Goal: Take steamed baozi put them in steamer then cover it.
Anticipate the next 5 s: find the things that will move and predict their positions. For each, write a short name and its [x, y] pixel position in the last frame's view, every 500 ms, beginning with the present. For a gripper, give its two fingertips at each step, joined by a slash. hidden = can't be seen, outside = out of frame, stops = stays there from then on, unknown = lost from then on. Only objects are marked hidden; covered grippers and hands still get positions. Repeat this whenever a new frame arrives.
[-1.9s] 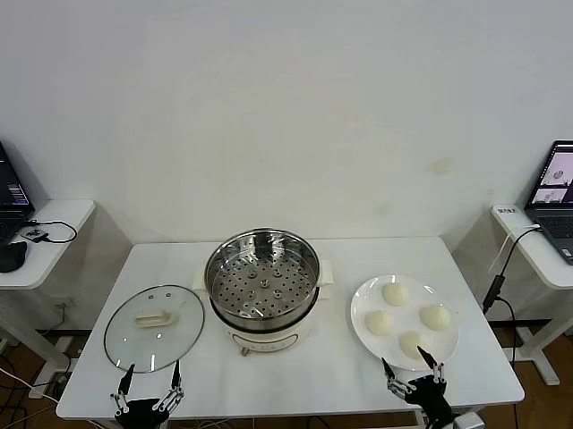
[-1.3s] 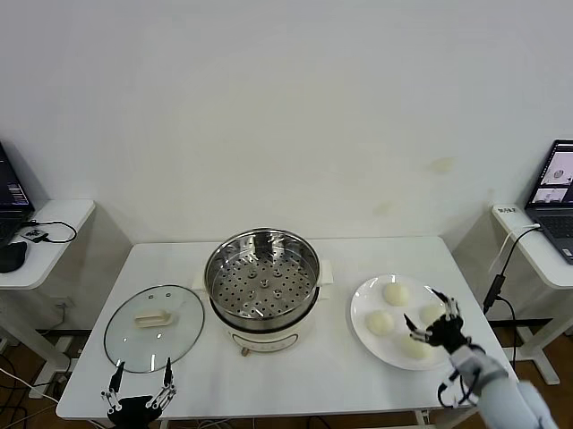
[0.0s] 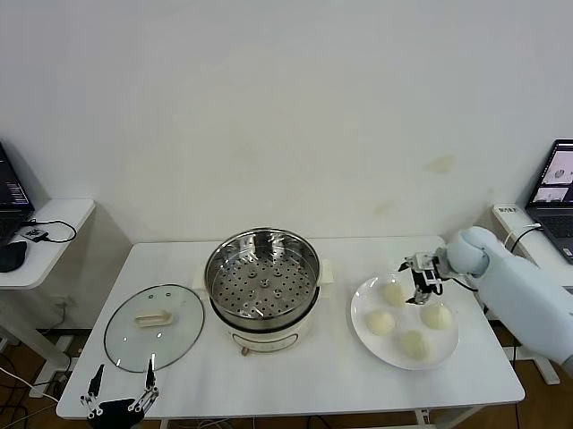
white baozi: [396, 294] [396, 294] [396, 294] [395, 287] [380, 248] [311, 211] [295, 226] [279, 241] [263, 256] stops
robot's left gripper: [101, 366]/[148, 360] [98, 366]/[146, 360] [98, 366]/[146, 360] [98, 364]/[146, 358] [99, 358]/[147, 353] [94, 354]/[142, 349] [95, 354]/[143, 348] [93, 354]/[140, 347] [92, 354]/[140, 347] [93, 352]/[140, 346] [80, 346]/[129, 341]
robot's right gripper: [400, 275]/[406, 305] [398, 280]/[405, 309] [396, 284]/[401, 307] [395, 279]/[400, 299] [374, 230]/[379, 253] [298, 203]/[308, 228] [260, 237]/[278, 256] [252, 250]/[274, 261] [254, 253]/[277, 262] [250, 243]/[278, 256] [290, 211]/[313, 237]

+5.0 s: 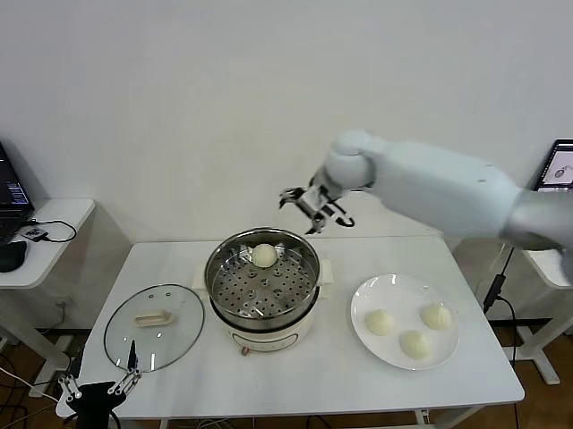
white baozi: [380, 323] [380, 323] [380, 323] [380, 323] [380, 316] [381, 306] [369, 274] [328, 250] [277, 257] [244, 269] [228, 275]
robot's left gripper: [80, 346]/[129, 341] [77, 341]/[126, 336] [79, 342]/[127, 336] [79, 341]/[126, 336] [78, 342]/[126, 336] [78, 342]/[126, 336] [77, 337]/[126, 331] [74, 333]/[123, 327] [67, 328]/[117, 321] stops
robot's right gripper: [290, 211]/[313, 237] [363, 245]/[378, 277] [382, 293]/[395, 326] [379, 308]/[390, 339] [375, 312]/[384, 339] [377, 305]/[384, 328] [368, 263]/[375, 287] [322, 233]/[329, 259] [270, 249]/[276, 275] [238, 261]/[241, 286] [228, 263]/[231, 288]

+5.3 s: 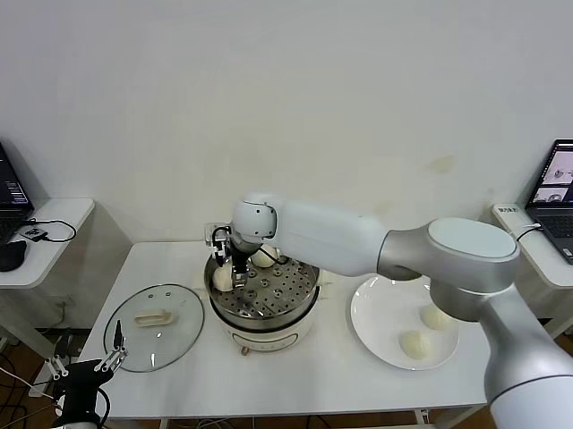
white baozi: [415, 344] [415, 344] [415, 344] [415, 344] [415, 344] [415, 344] [415, 344] [409, 326] [396, 289] [352, 243] [300, 247]
robot's left gripper: [67, 328]/[116, 321] [69, 326]/[118, 320] [77, 326]/[125, 321] [84, 332]/[131, 326] [84, 335]/[131, 329] [84, 335]/[131, 329] [84, 334]/[131, 328] [83, 332]/[130, 326] [79, 328]/[127, 322] [77, 325]/[125, 319] [70, 325]/[119, 318]
robot's right gripper: [231, 258]/[235, 289] [271, 239]/[282, 270] [356, 258]/[373, 290] [399, 300]/[417, 333] [414, 323]/[431, 356] [418, 330]/[434, 362] [416, 336]/[428, 363] [412, 330]/[421, 353] [396, 279]/[404, 301] [351, 221]/[358, 244] [291, 237]/[303, 259]

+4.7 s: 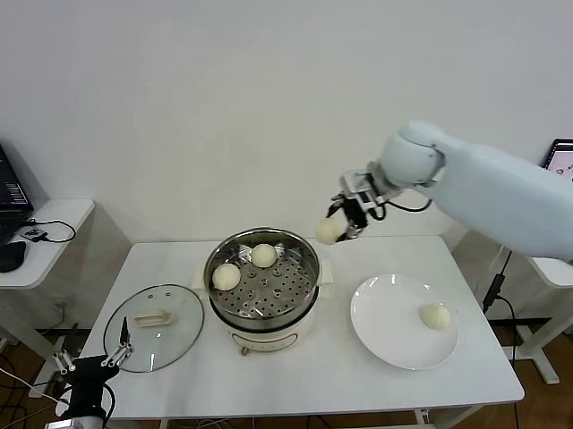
white baozi: [329, 230] [281, 258] [270, 281] [263, 295] stops
robot's right gripper: [326, 220]/[335, 244] [276, 250]/[291, 271] [257, 279]/[279, 294] [253, 294]/[277, 306] [253, 284]/[285, 299] [268, 249]/[299, 269] [341, 237]/[360, 268] [404, 276]/[416, 309] [435, 298]/[444, 330] [442, 301]/[450, 332] [436, 306]/[443, 331]

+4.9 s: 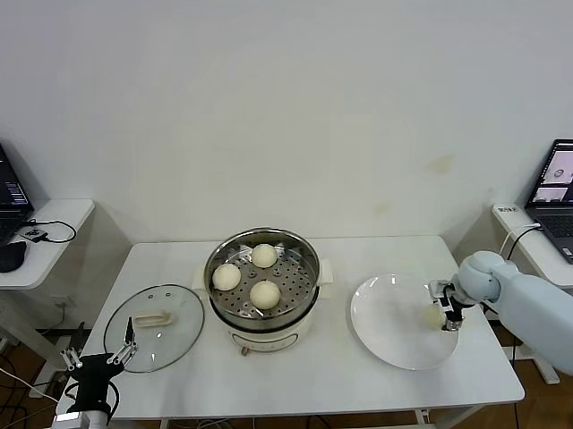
white baozi: [436, 316] [430, 305] [403, 270] [340, 231] [294, 243] [288, 263] [289, 267] stops
robot's left gripper: [81, 322]/[128, 317] [81, 321]/[127, 316] [80, 317]/[127, 312] [80, 314]/[127, 309] [79, 316]/[126, 310] [78, 316]/[125, 310] [78, 316]/[124, 311] [77, 316]/[124, 309] [82, 318]/[129, 313] [82, 312]/[129, 316] [124, 311]/[146, 331]
robot's right gripper: [436, 305]/[443, 331] [433, 306]/[439, 326] [410, 262]/[414, 283] [338, 211]/[341, 235] [293, 237]/[295, 260] [292, 256]/[293, 278] [292, 252]/[293, 283] [294, 228]/[290, 261] [314, 208]/[293, 238] [396, 235]/[362, 251] [461, 271]/[421, 279]

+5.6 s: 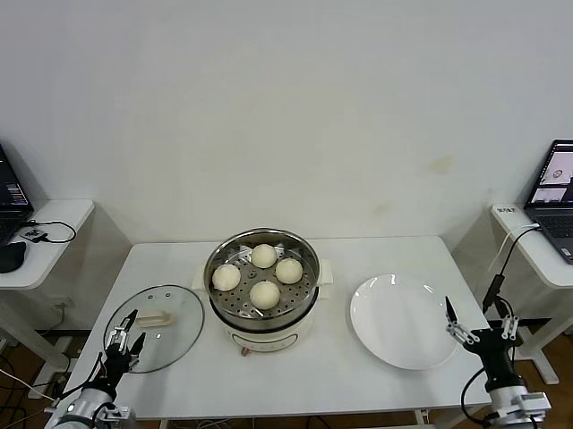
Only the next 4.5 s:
glass lid with cream handle: [154, 328] [154, 328] [154, 328] [154, 326] [154, 324] [147, 322] [131, 319] [125, 302] [157, 284] [202, 269]
robot's left gripper: [135, 310]/[144, 333] [139, 299]/[146, 322] [145, 289]/[151, 311] [147, 293]/[150, 309] [148, 300]/[149, 303] [143, 298]/[144, 300] [125, 290]/[126, 292] [107, 273]/[109, 275] [146, 250]/[148, 252] [191, 236]/[192, 238]
robot's right gripper: [495, 293]/[451, 297] [499, 304]/[456, 307] [504, 310]/[461, 312] [504, 311]/[461, 314] [501, 314]/[458, 317] [498, 314]/[455, 317] [493, 312]/[451, 316] [484, 310]/[443, 315] [468, 315]/[428, 323] [469, 315]/[428, 323]

